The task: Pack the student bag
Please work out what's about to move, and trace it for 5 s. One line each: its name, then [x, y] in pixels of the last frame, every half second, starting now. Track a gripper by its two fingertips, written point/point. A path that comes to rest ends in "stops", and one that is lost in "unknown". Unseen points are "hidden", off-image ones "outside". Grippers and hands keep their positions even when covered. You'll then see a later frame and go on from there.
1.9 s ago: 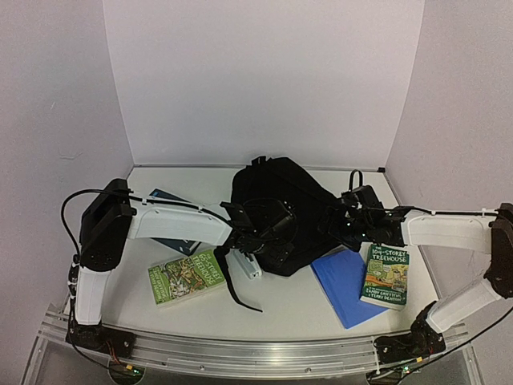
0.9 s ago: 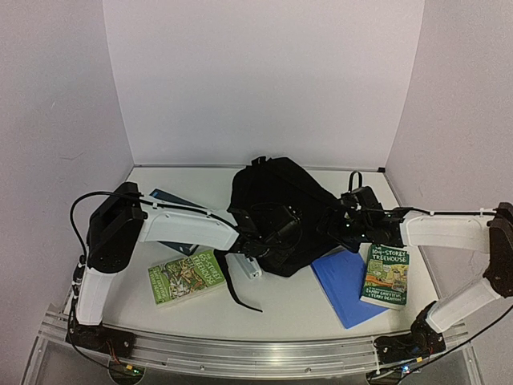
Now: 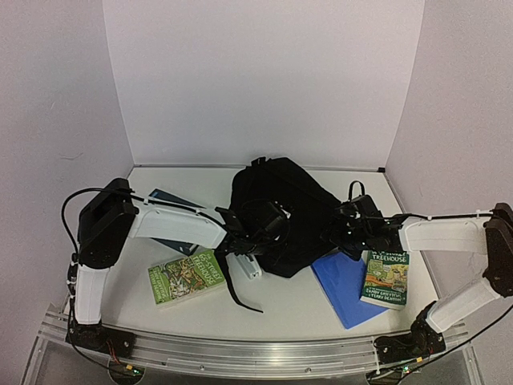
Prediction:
robot's left gripper: [276, 247]/[276, 247] [272, 241]/[272, 241] [270, 231]/[270, 231] [266, 230]/[266, 230] [259, 223]/[262, 223] [255, 228]/[266, 225] [254, 238]/[264, 236] [259, 240]/[268, 238] [260, 238]/[268, 236] [261, 236]/[269, 235] [263, 235]/[271, 233]
robot's right gripper: [320, 232]/[342, 246] [323, 241]/[329, 245] [326, 242]/[326, 242] [325, 242]/[325, 242] [329, 244]/[329, 244] [330, 245]/[330, 245] stops

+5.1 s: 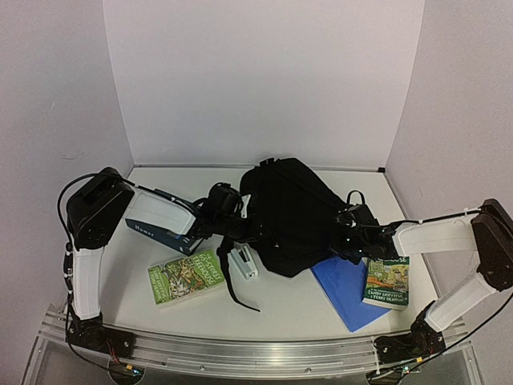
robot's left gripper: [263, 235]/[271, 234] [263, 239]/[272, 238] [270, 244]/[278, 243] [272, 249]/[273, 249] [270, 253]/[270, 253] [265, 243]/[265, 243] [264, 227]/[264, 227] [259, 223]/[259, 223] [254, 208]/[254, 208] [248, 200]/[248, 200] [231, 194]/[244, 191]

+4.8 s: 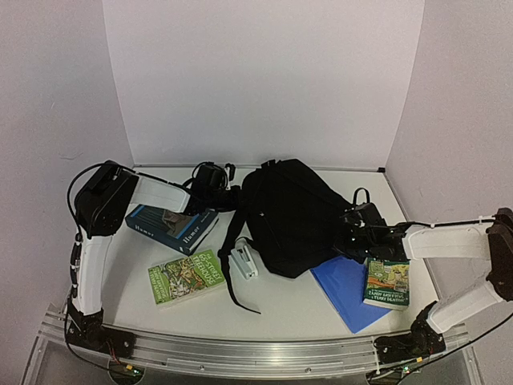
black backpack: [291, 217] [292, 212] [295, 205] [295, 205] [295, 205] [282, 197] [247, 172] [224, 160] [252, 196] [256, 204] [256, 204]
dark blue Humor book: [172, 221] [172, 221] [172, 221] [172, 221] [172, 221] [172, 221] [169, 223] [165, 225] [159, 227] stops
robot's left gripper: [244, 200]/[247, 200] [217, 178]/[234, 170] [216, 185]/[230, 174] [227, 187]/[237, 176] [238, 187]/[243, 181] [236, 177]/[237, 176] [218, 96]/[218, 96] [264, 129]/[264, 129] [295, 197]/[300, 198] [247, 190]/[264, 186] [178, 207]/[196, 195]
robot's right gripper: [336, 243]/[337, 243] [340, 236]/[340, 236] [347, 223]/[348, 223] [341, 223]/[346, 226] [340, 224]/[346, 227] [341, 214]/[352, 221] [341, 204]/[356, 215] [346, 209]/[361, 220] [356, 205]/[373, 220] [346, 207]/[365, 222] [307, 216]/[325, 225]

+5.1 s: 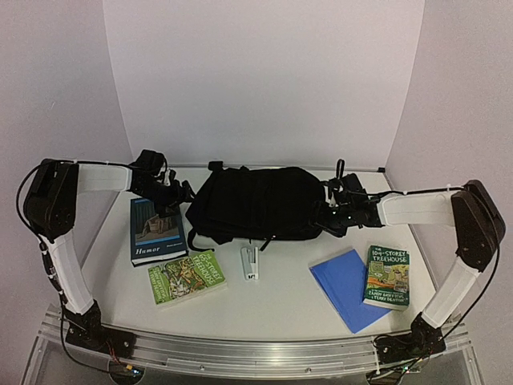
robot's left gripper: [179, 212]/[197, 201] [195, 215]/[198, 213] [200, 216]/[201, 216] [200, 216]/[200, 215] [199, 217]/[200, 216] [197, 212]/[197, 212] [195, 190]/[196, 190] [188, 202]/[204, 190] [221, 235]/[235, 220] [234, 232]/[234, 232] [215, 222]/[215, 222]
robot's right gripper: [306, 218]/[323, 226] [313, 227]/[314, 227] [304, 230]/[322, 239] [264, 250]/[277, 256] [264, 250]/[272, 254] [272, 255]/[272, 255] [280, 251]/[280, 251] [270, 256]/[270, 256] [264, 257]/[264, 257] [264, 258]/[264, 258] [286, 242]/[286, 242]

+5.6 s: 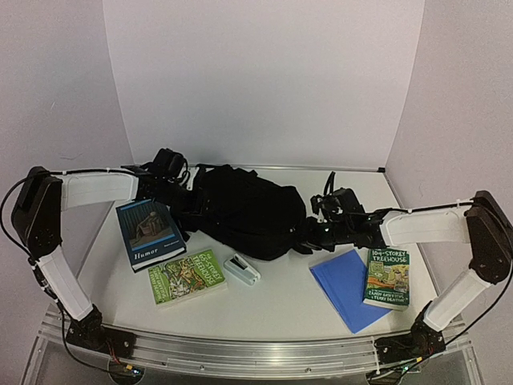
black backpack: [242, 211] [246, 214] [246, 214] [247, 215] [248, 217] [250, 221] [250, 221] [252, 223] [254, 225] [258, 226] [262, 227]
robot's left gripper: [202, 211]/[218, 211] [259, 223]/[274, 232] [269, 221]/[284, 229] [276, 235]/[284, 241] [275, 245]/[276, 246] [255, 235]/[255, 235] [231, 225]/[231, 225] [245, 210]/[264, 220] [284, 224]/[303, 238] [301, 231]/[303, 233] [297, 240]/[297, 240]
robot's right gripper: [296, 238]/[296, 238] [297, 239]/[297, 239] [297, 242]/[297, 242] [297, 242]/[297, 242] [307, 234]/[307, 234] [315, 221]/[315, 221] [306, 219]/[306, 219] [309, 219]/[309, 219] [314, 219]/[314, 219] [320, 220]/[320, 220] [325, 213]/[325, 213]

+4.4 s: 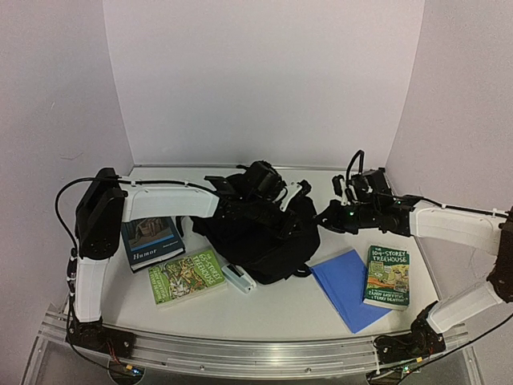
black backpack: [257, 225] [262, 227] [261, 228] [253, 229] [246, 230] [244, 230] [244, 228] [246, 223] [247, 218] stops
robot's left gripper: [299, 230]/[304, 234] [298, 239]/[299, 239] [292, 240]/[292, 241] [285, 244]/[286, 244] [270, 223]/[271, 223] [237, 183]/[237, 184] [235, 181]/[235, 181] [201, 165]/[201, 165] [204, 175]/[205, 175] [202, 185]/[212, 182] [199, 181]/[216, 176]
robot's right gripper: [317, 220]/[317, 220] [326, 215]/[326, 215] [317, 205]/[317, 205] [299, 202]/[299, 202] [291, 191]/[309, 192] [302, 204]/[328, 215] [305, 231]/[309, 233] [328, 215]/[328, 215] [326, 200]/[326, 200] [316, 199]/[332, 203] [338, 187]/[366, 198]

